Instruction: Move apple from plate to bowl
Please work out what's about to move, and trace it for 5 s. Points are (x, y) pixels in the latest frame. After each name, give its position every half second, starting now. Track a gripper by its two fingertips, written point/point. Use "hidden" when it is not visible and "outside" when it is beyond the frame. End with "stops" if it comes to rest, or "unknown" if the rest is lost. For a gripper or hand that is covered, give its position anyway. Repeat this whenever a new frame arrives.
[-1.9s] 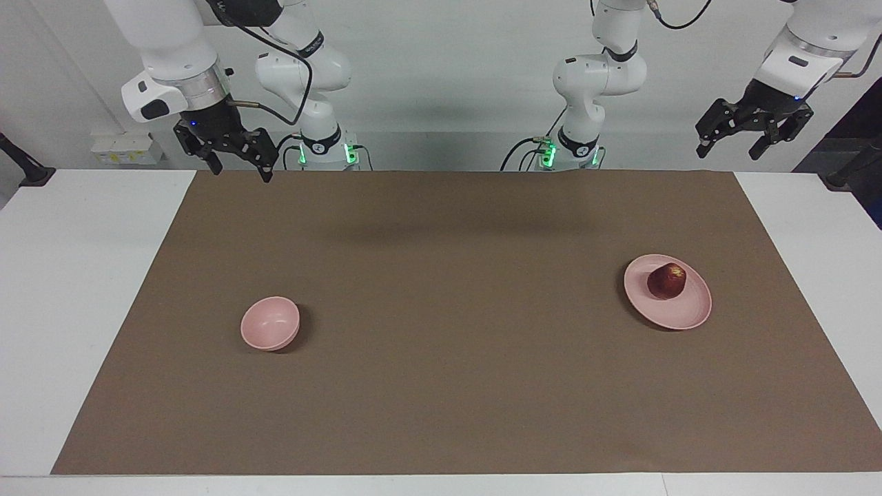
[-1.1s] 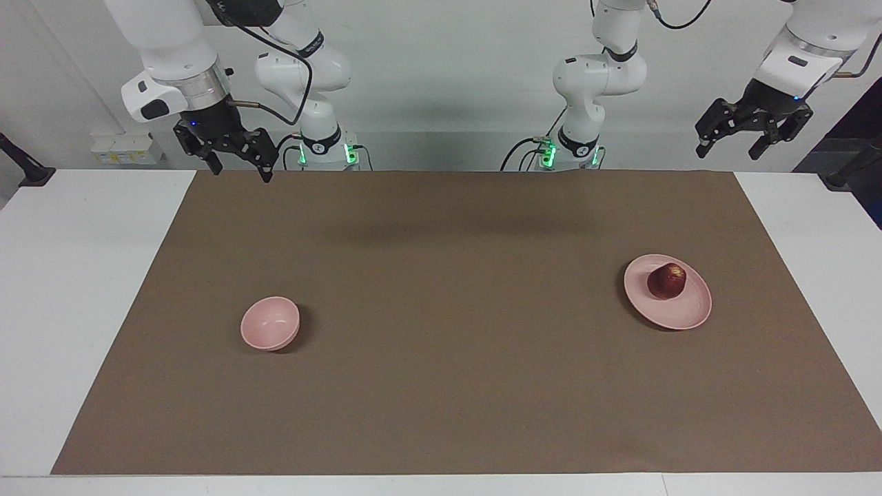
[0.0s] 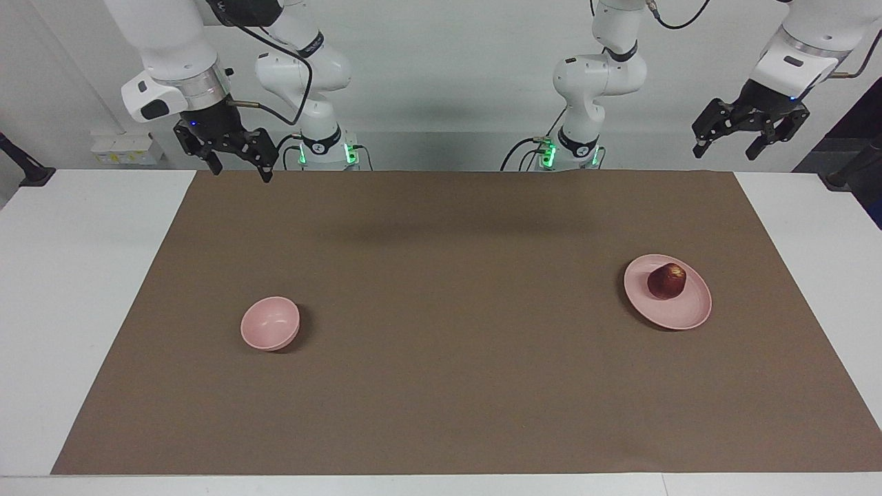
red apple: (667, 281) (667, 281) (667, 281) (667, 281) (667, 281) (667, 281) (667, 281) (669, 282) (673, 286) (677, 285) (664, 260)
robot's left gripper: (700, 154)/(749, 155) (704, 157)/(754, 158) (702, 185)/(750, 186) (693, 222)/(738, 226) (674, 243)/(715, 246) (657, 258)/(696, 261) (655, 279)/(693, 281) (652, 280)/(688, 282) (657, 284)/(688, 287) (658, 272)/(692, 276) (627, 241)/(657, 250)
robot's right gripper: (220, 171)/(267, 178) (220, 171)/(267, 178) (220, 171)/(267, 178) (220, 171)/(267, 178) (220, 171)/(267, 178) (220, 171)/(267, 178) (220, 171)/(267, 178) (220, 171)/(267, 178) (220, 171)/(267, 178) (220, 171)/(266, 178) (237, 177)/(281, 182)

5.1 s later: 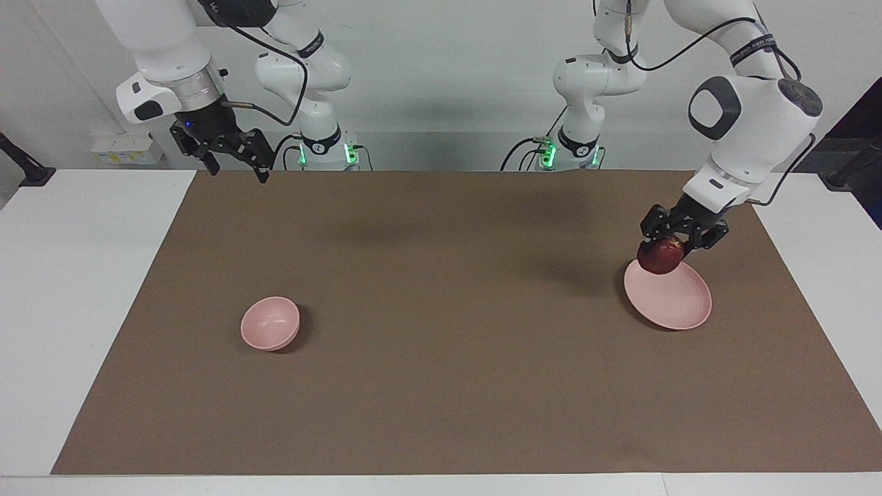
red apple: (660, 254) (574, 237) (506, 223) (473, 221) (470, 227) (464, 227) (463, 227) (446, 235) (412, 251) (359, 273) (291, 290)
robot's left gripper: (617, 240)/(644, 249) (561, 229)/(585, 240) (495, 215)/(521, 226) (460, 213)/(486, 224) (457, 221)/(483, 231) (449, 224)/(475, 233) (450, 224)/(475, 234) (448, 221)/(477, 231) (471, 223)/(504, 231) (537, 235)/(575, 242) (590, 244)/(633, 250)
robot's right gripper: (248, 181)/(290, 186) (327, 203)/(359, 213) (404, 219)/(425, 238) (444, 218)/(458, 242) (452, 214)/(461, 243) (462, 216)/(468, 245) (463, 218)/(469, 243) (453, 222)/(459, 248) (419, 237)/(429, 260) (351, 268)/(369, 284) (278, 287)/(304, 297)

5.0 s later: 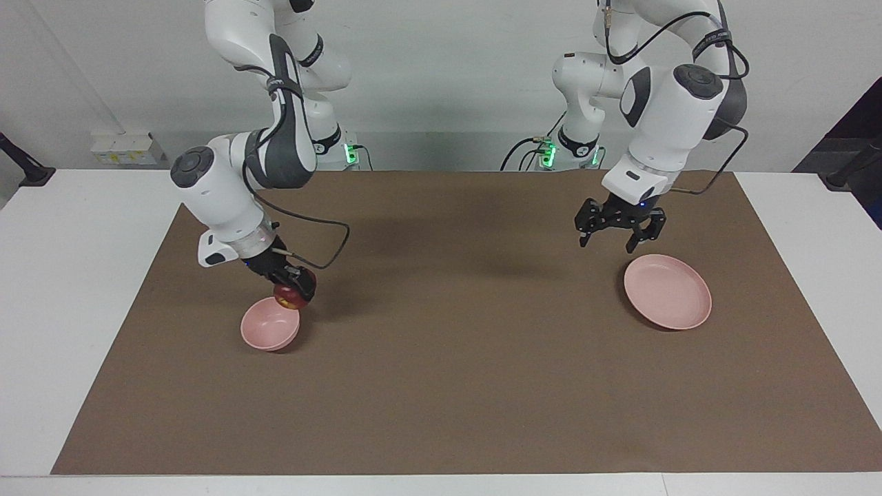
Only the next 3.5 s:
red apple: (294, 288) (263, 305) (267, 315) (269, 324) (273, 325) stops
robot's left gripper: (584, 245)/(627, 250) (637, 216)/(684, 222) (678, 171)/(730, 176) (690, 164)/(742, 168) (696, 166)/(748, 169) stops
robot's right gripper: (284, 286)/(310, 296) (253, 301)/(281, 309) (257, 316)/(285, 324) (247, 316)/(282, 326) (224, 276)/(268, 284) (204, 212)/(253, 217) (196, 161)/(246, 167) (200, 167)/(249, 172)

